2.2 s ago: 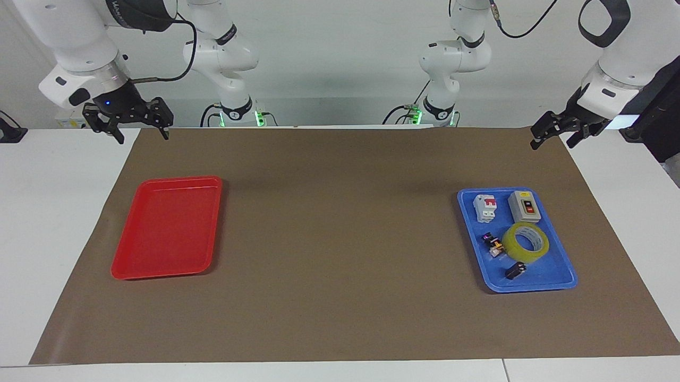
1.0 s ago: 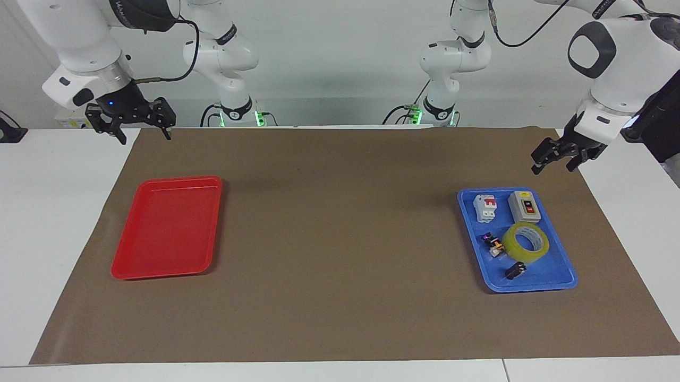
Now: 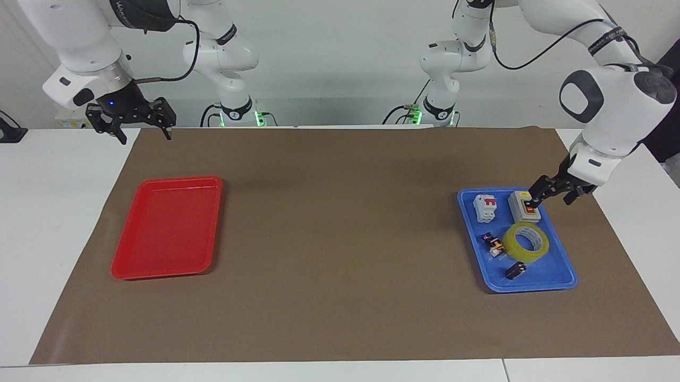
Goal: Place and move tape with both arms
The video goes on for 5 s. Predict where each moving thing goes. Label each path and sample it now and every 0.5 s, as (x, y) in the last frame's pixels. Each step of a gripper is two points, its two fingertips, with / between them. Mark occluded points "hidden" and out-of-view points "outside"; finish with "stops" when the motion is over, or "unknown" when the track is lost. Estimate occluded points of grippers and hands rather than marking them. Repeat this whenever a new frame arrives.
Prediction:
yellow tape roll: (526, 242) (526, 242) (526, 242) (526, 242) (529, 233) (510, 219) (435, 215) (368, 217) (345, 221) stops
robot's left gripper: (536, 206)/(568, 202) (544, 232)/(573, 228) (532, 242)/(560, 239) (526, 244)/(547, 242) (537, 241)/(544, 241) (539, 214)/(545, 213) (441, 221)/(447, 220) (374, 216)/(381, 215) (354, 227)/(360, 226) (351, 217)/(378, 211) (427, 193)/(457, 185)
robot's right gripper: (125, 141)/(167, 137) (127, 141)/(168, 137) (127, 141)/(169, 137) (127, 141)/(169, 137) (127, 141)/(169, 137) (128, 141)/(169, 137) (128, 141)/(169, 137) (120, 138)/(161, 135) (125, 142)/(166, 137) (170, 156)/(209, 150) (269, 194)/(304, 190)

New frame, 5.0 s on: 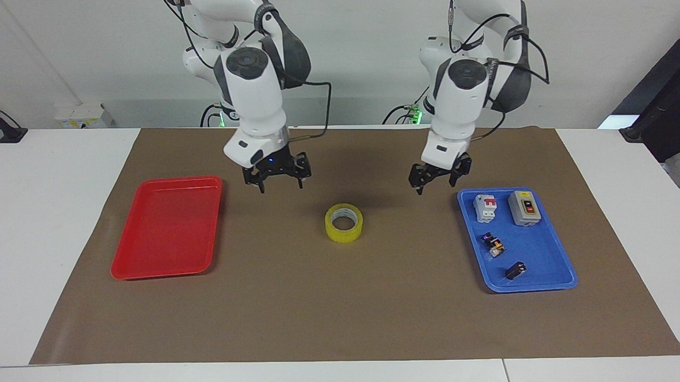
yellow tape roll: (343, 223) (343, 223) (343, 223) (343, 223) (343, 220) (285, 213) (206, 209) (167, 215) stops
robot's left gripper: (419, 194)/(450, 186) (498, 175)/(530, 169) (540, 152)/(574, 147) (546, 144)/(579, 140) stops
robot's right gripper: (263, 190)/(298, 186) (305, 217)/(336, 214) (313, 227)/(339, 225) (316, 225)/(340, 223) (326, 223)/(333, 222) (285, 221)/(293, 221) (179, 212)/(187, 210) (143, 223)/(151, 221) (150, 224)/(158, 222) (150, 224)/(157, 223) (132, 221)/(163, 213)

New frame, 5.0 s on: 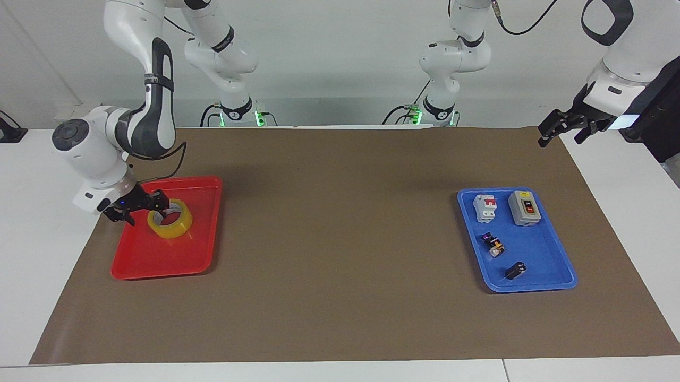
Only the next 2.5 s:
robot's right gripper: (134, 223)/(163, 216) (128, 189)/(165, 182) (136, 153)/(175, 146) (124, 138)/(165, 134) (129, 140)/(169, 136) (122, 140)/(163, 137)

